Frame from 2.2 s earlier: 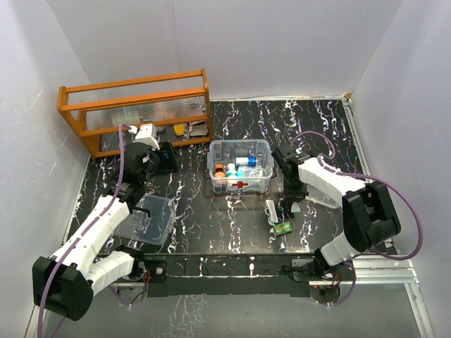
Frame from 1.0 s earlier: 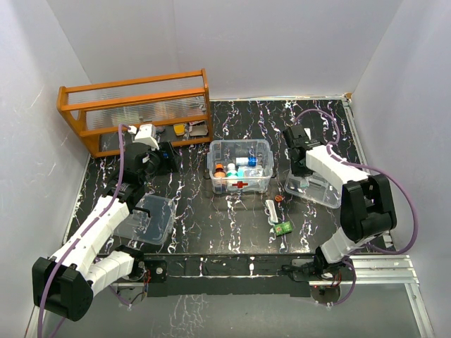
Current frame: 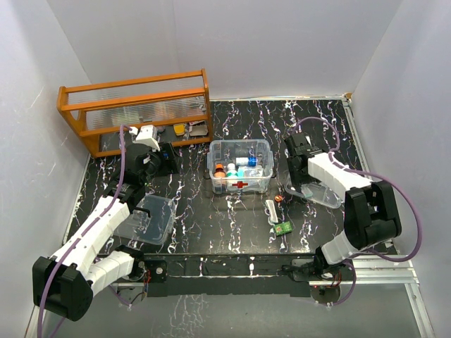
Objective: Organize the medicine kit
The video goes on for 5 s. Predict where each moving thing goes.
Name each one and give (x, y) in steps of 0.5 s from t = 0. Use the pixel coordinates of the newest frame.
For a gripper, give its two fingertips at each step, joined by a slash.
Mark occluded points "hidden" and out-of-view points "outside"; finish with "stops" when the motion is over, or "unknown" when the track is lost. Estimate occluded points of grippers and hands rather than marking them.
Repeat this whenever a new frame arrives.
clear divided tray: (314, 183) (314, 183) (314, 183) (311, 183) (304, 180) stops
teal and white packet: (303, 186) (303, 186) (303, 186) (300, 185) (289, 181) stops
white bandage strip packet: (271, 211) (271, 211) (271, 211) (271, 211) (271, 211) (271, 211) (271, 211) (271, 211) (272, 212) (277, 209) (289, 188)
robot's left gripper: (165, 159)/(180, 157) (165, 159)/(180, 157) (165, 158)/(180, 157) (164, 158)/(180, 156) (164, 158)/(180, 156) (164, 158)/(180, 156) (164, 158)/(180, 155) (164, 157)/(180, 154) (166, 150)/(182, 148) (165, 147)/(181, 144) (164, 146)/(180, 144)
robot's right gripper: (302, 184)/(315, 181) (338, 178)/(348, 183) (342, 188)/(352, 194) (326, 197)/(336, 203) (306, 198)/(316, 207) (308, 190)/(318, 199) (285, 189)/(296, 195) (272, 204)/(281, 207) (268, 211)/(275, 213) (275, 210)/(275, 210) (284, 182)/(284, 182)

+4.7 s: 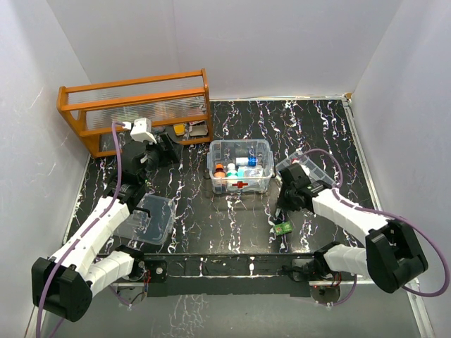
white bandage strip packet: (280, 207) (294, 178) (292, 178) (291, 178) (291, 178) (290, 178) (290, 178) hidden hidden hidden hidden
robot's right gripper: (278, 205)/(278, 205) (295, 171)/(295, 171) (291, 170)/(291, 170) (292, 176)/(292, 176) (293, 174)/(299, 172) (287, 173)/(293, 172) (289, 185)/(297, 187) (279, 196)/(287, 199) (278, 195)/(286, 198) (280, 195)/(285, 197) (282, 188)/(286, 189)

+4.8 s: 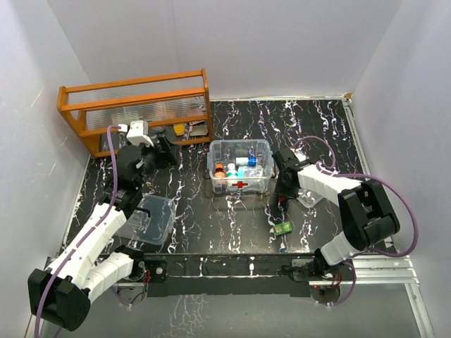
small round orange tin: (281, 198) (287, 180) (294, 162) (293, 164) (292, 163) (292, 163) hidden hidden hidden (292, 163) (292, 163)
robot's right gripper: (280, 195)/(284, 196) (294, 163)/(299, 165) (293, 159)/(297, 160) (293, 161)/(297, 162) (290, 161)/(296, 163) (294, 153)/(298, 154) (292, 169)/(294, 170) (291, 177)/(292, 177) (291, 172)/(296, 174) (276, 202)/(293, 208) (271, 218)/(291, 223)

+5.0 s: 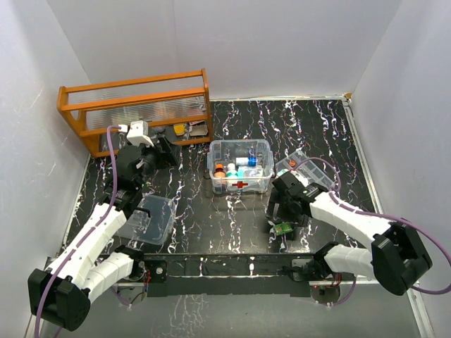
small green medicine box: (283, 228) (279, 229) (278, 230) (285, 214) (306, 195) (308, 193) stops
robot's right gripper: (270, 218)/(291, 223) (267, 225)/(286, 228) (271, 229)/(283, 230) (278, 213)/(290, 216) (304, 185)/(316, 190) (303, 190)/(315, 194) (301, 190)/(318, 194) (304, 185)/(320, 191) (310, 190)/(322, 196) (312, 187)/(320, 191) (319, 183)/(325, 187)

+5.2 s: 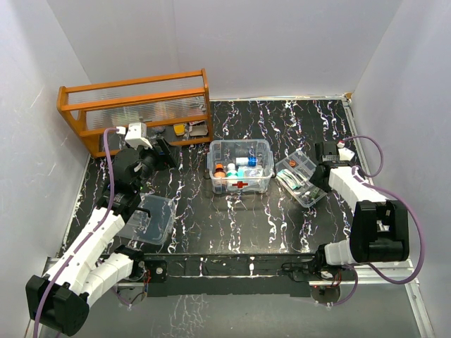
robot's right gripper: (318, 184)/(321, 186) (319, 185)/(321, 186) (312, 189)/(314, 191) (313, 191)/(318, 196) (315, 191)/(317, 194) (311, 190)/(312, 191) (313, 193)/(318, 197) (313, 185)/(321, 191) (302, 176)/(313, 180) (301, 178)/(309, 180) (299, 178)/(305, 179)

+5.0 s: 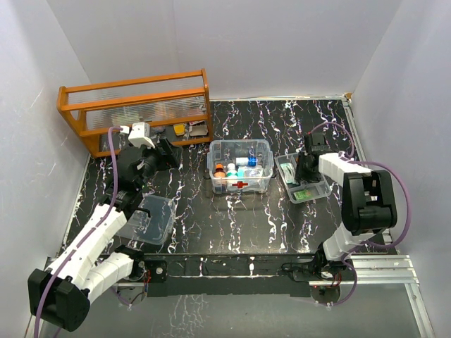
clear first-aid box with red cross: (240, 166) (240, 166) (240, 166) (239, 167) (233, 170) (226, 174) (219, 178) stops
clear divided tray: (303, 177) (302, 174) (302, 173) (302, 173) (302, 172) (303, 172) (304, 172) (292, 160) (279, 147) (255, 151) (229, 160)
teal and white packet: (288, 174) (287, 171) (287, 170) (287, 169) (287, 169) (289, 167) (291, 165) (278, 154) (264, 144) (240, 152) (217, 166)
white bandage strip packet: (290, 173) (289, 170) (289, 169) (289, 168) (289, 168) (291, 166) (293, 165) (280, 154) (266, 143) (242, 151) (219, 165)
small round orange tin: hidden hidden hidden hidden hidden hidden hidden hidden (268, 123) (246, 134) (215, 147)
small green medicine box: (302, 194) (300, 192) (299, 191) (299, 190) (299, 190) (298, 189) (297, 187) (288, 178) (279, 167) (262, 170) (245, 175)
robot's left gripper: (163, 148)/(180, 147) (172, 157)/(189, 155) (197, 166)/(209, 163) (203, 172)/(213, 170) (198, 174)/(203, 174) (184, 182)/(191, 183) (181, 177)/(196, 178) (175, 164)/(192, 163) (169, 154)/(186, 150) (166, 146)/(183, 141) (161, 151)/(178, 145)
robot's right gripper: (299, 179)/(305, 180) (299, 177)/(303, 177) (298, 176)/(303, 176) (299, 175)/(303, 176) (299, 175)/(303, 176) (299, 175)/(304, 176) (301, 175)/(305, 176) (299, 168)/(303, 169) (287, 148)/(291, 148) (253, 153)/(257, 152) (227, 166)/(230, 163)

